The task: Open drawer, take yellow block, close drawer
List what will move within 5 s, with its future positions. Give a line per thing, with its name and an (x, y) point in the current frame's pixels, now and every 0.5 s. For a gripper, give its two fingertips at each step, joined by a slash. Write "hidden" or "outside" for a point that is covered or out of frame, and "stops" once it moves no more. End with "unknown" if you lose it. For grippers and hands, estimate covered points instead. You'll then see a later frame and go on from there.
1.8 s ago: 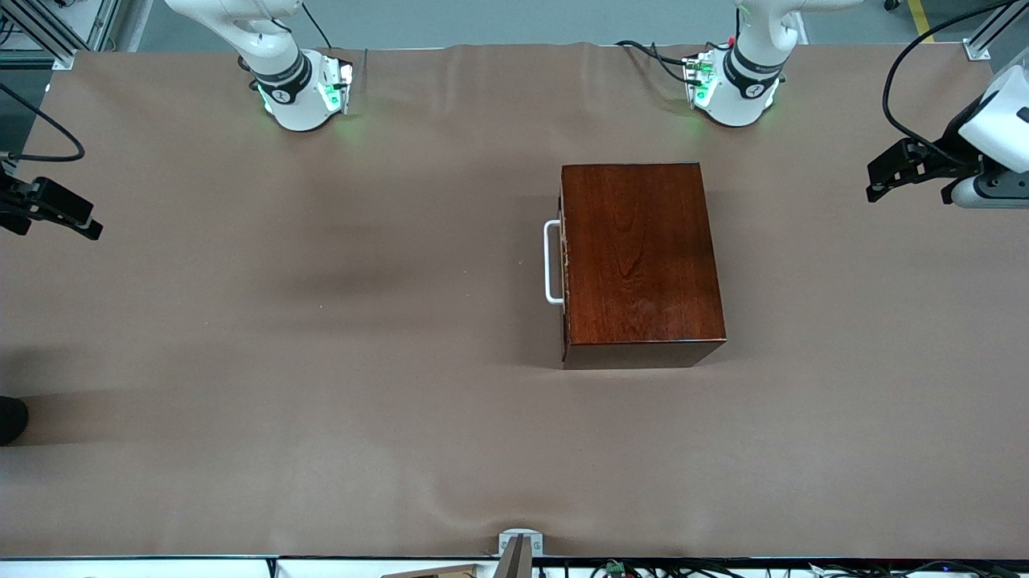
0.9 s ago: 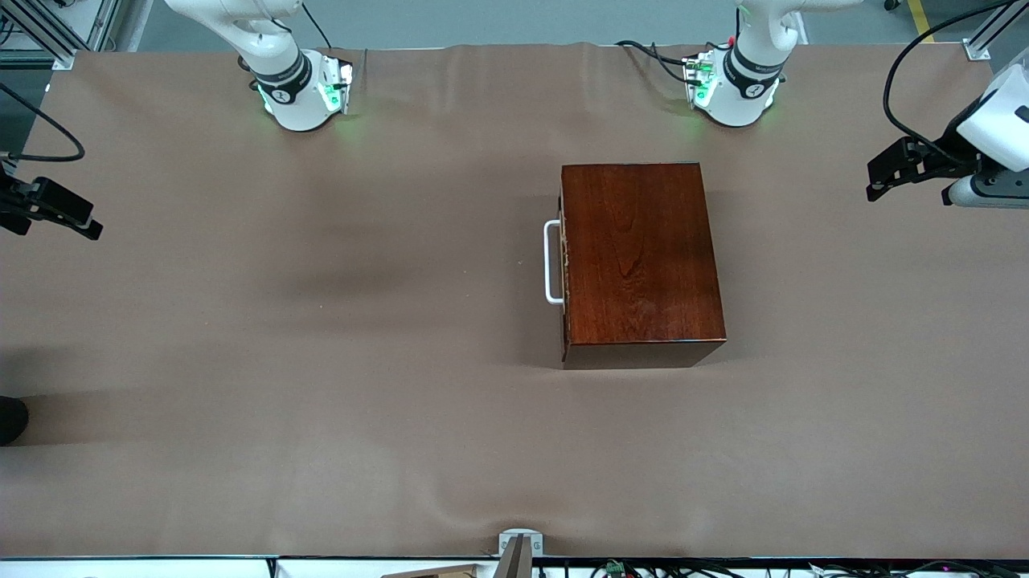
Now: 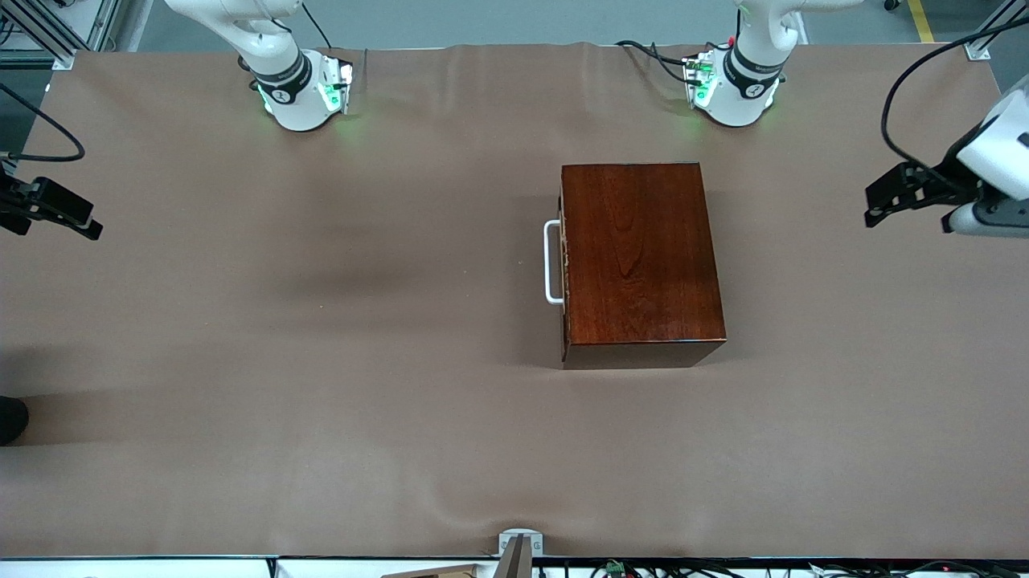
robot's left gripper: (871, 221)/(943, 225) (753, 246)/(820, 247) (649, 269)/(713, 268) (632, 263)/(695, 259) (628, 267)/(685, 255) (598, 265)/(652, 255) (530, 254)/(580, 247) (491, 250)/(538, 243) (496, 254)/(542, 246) (504, 257)/(548, 249) (509, 260)/(553, 251)

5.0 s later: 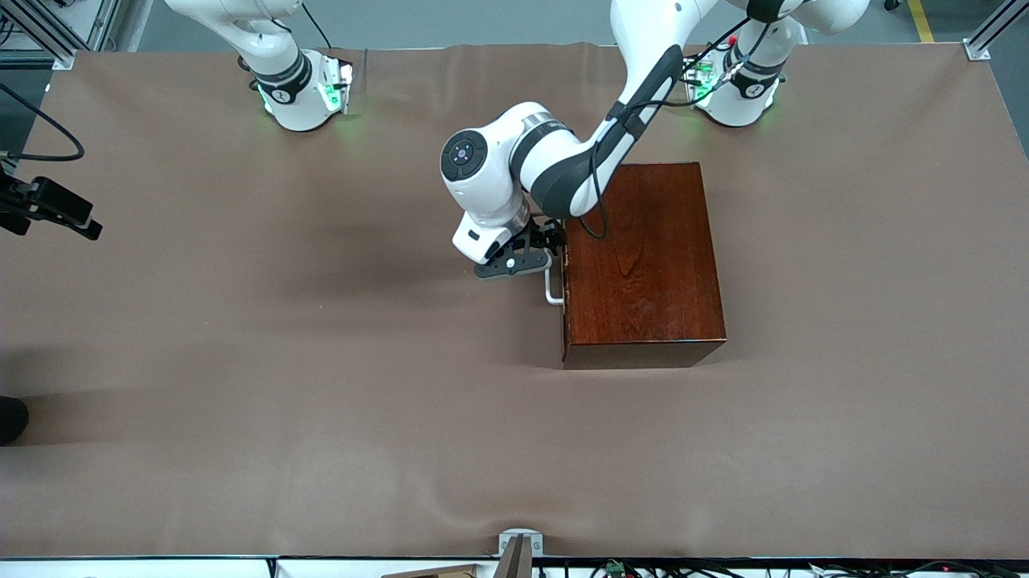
wooden drawer with white handle: (629, 265) (627, 265) (626, 265) (623, 265) (613, 265) (602, 265) (590, 265) (582, 265) (575, 265) (553, 265) (542, 264)
yellow block: hidden hidden hidden hidden (569, 303) (562, 303) (550, 303) (542, 303) (535, 303) (512, 303) (500, 301)
robot's left gripper: (509, 260)/(553, 251) (506, 271)/(549, 263) (503, 272)/(546, 264) (496, 274)/(540, 266) (486, 273)/(530, 266) (476, 273)/(520, 267) (466, 273)/(511, 267) (457, 274)/(502, 268) (448, 273)/(493, 268) (426, 272)/(472, 269) (414, 269)/(460, 266)

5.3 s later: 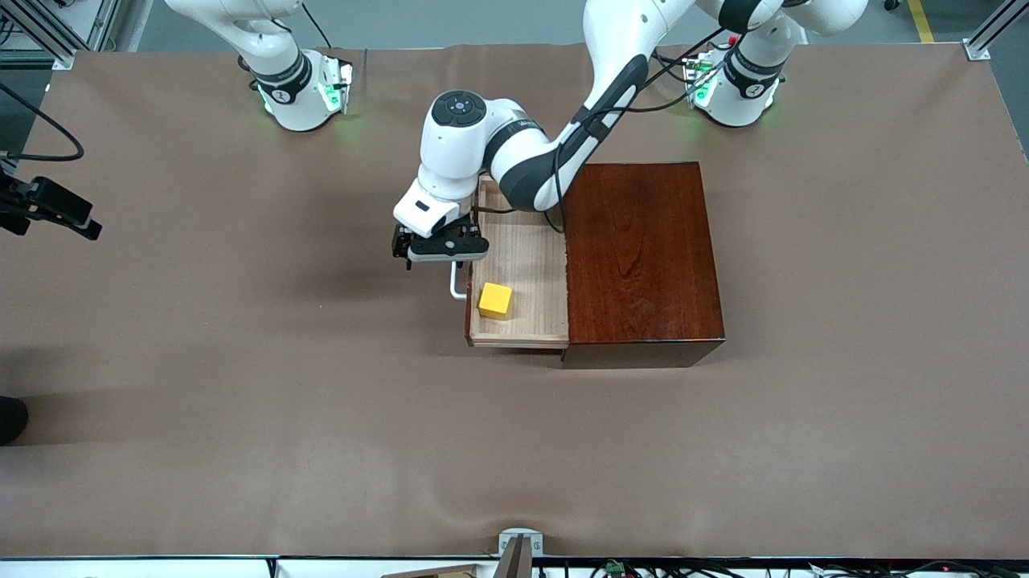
robot's left gripper: (409, 266)/(455, 264) (406, 266)/(453, 264) (404, 265)/(451, 263) (407, 258)/(454, 257) (413, 271)/(465, 268) (486, 289)/(539, 279) (583, 291)/(637, 284) (667, 279)/(723, 276) (765, 265)/(824, 266) (819, 258)/(877, 253) (824, 230)/(884, 227)
robot's right gripper: (28, 229)/(95, 233) (28, 229)/(95, 233) (29, 229)/(95, 233) (29, 229)/(96, 233) (30, 229)/(96, 233) (30, 229)/(96, 233) (54, 227)/(116, 240) (175, 217)/(219, 252) (310, 213)/(332, 263) (443, 229)/(447, 281) (489, 252)/(491, 300)

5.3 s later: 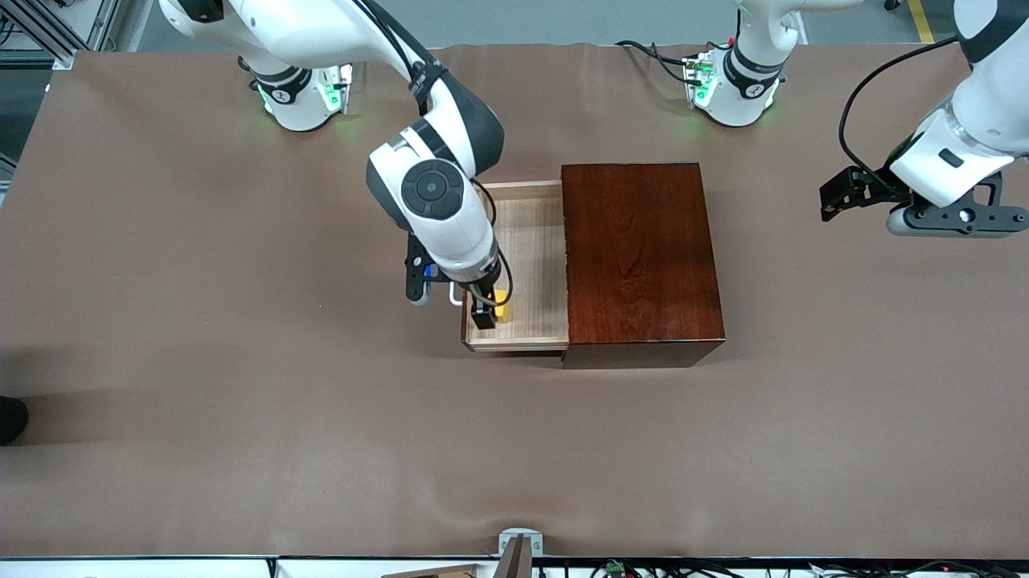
yellow block: (492, 305) (492, 305) (492, 305) (492, 305) (486, 290) (424, 264) (267, 296) (158, 357) (183, 391) (209, 425) (204, 432)
robot's left gripper: (826, 217)/(890, 219) (841, 208)/(908, 210) (843, 207)/(911, 210) (844, 209)/(913, 213) (845, 211)/(913, 215) (834, 212)/(902, 212) (751, 221)/(813, 212) (614, 229)/(665, 205) (526, 218)/(571, 190) (467, 215)/(499, 178) (430, 241)/(444, 201)
robot's right gripper: (490, 270)/(491, 317) (490, 283)/(491, 328) (489, 284)/(489, 329) (491, 296)/(491, 321) (485, 284)/(485, 312) (426, 247)/(437, 276) (239, 288)/(263, 310) (128, 365)/(157, 375) (147, 415)/(174, 418) (194, 427)/(220, 428) (191, 433)/(216, 434)

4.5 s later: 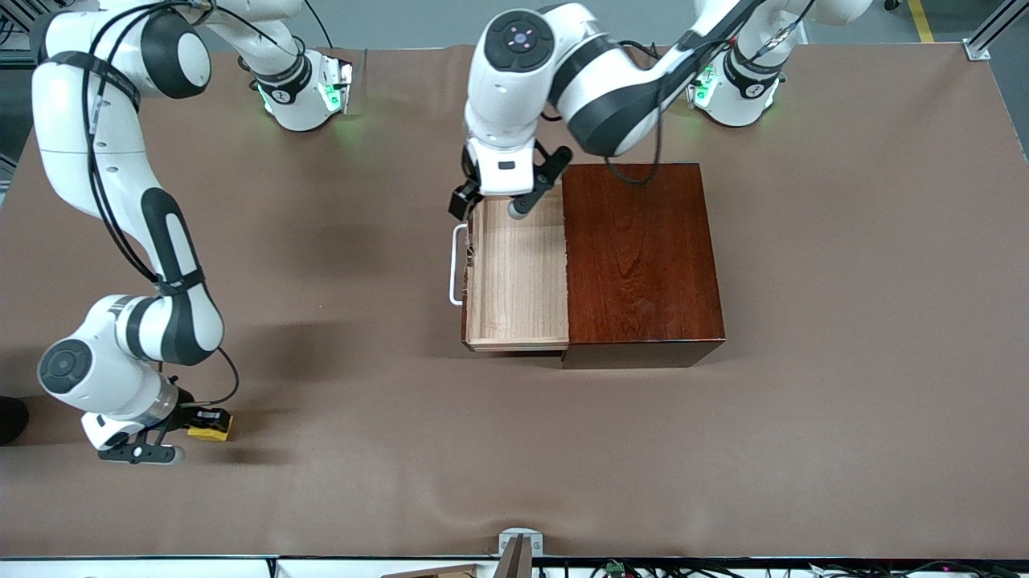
wooden drawer with white handle: (534, 265) (534, 265) (534, 265) (534, 265) (534, 265) (535, 265) (546, 268) (558, 267) (578, 266) (600, 265) (624, 265)
robot's left gripper: (467, 215)/(499, 178) (430, 241)/(444, 201) (434, 258)/(441, 217) (448, 275)/(449, 233) (448, 284)/(449, 242) (455, 287)/(456, 245) (466, 292)/(466, 249) (480, 290)/(479, 247) (504, 288)/(502, 244) (525, 286)/(523, 243) (555, 286)/(552, 243)
robot's right gripper: (194, 427)/(220, 428) (191, 433)/(216, 434) (198, 430)/(223, 431) (183, 432)/(224, 437) (145, 404)/(192, 409) (114, 324)/(165, 329) (71, 257)/(129, 262) (40, 230)/(105, 231) (39, 208)/(102, 216) (43, 217)/(105, 225) (36, 204)/(100, 211)

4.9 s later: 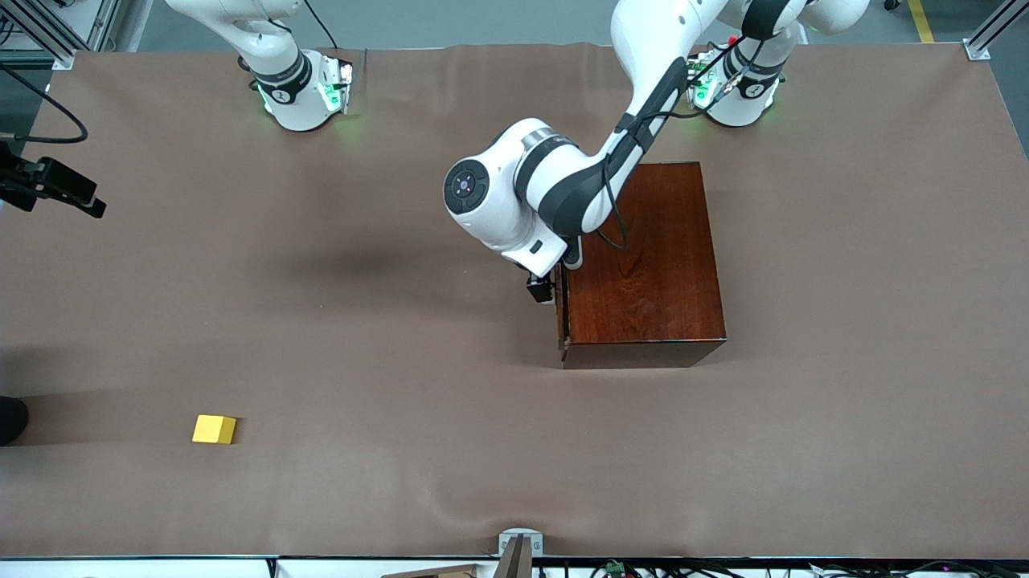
robot's left gripper: (552, 286)/(549, 243) (562, 285)/(559, 241) (561, 285)/(558, 241) (554, 295)/(549, 249) (625, 341)/(606, 291) (723, 382)/(702, 329) (796, 373)/(781, 319) (844, 323)/(846, 268) (828, 278)/(850, 229) (826, 242)/(869, 211) (840, 234)/(895, 217)

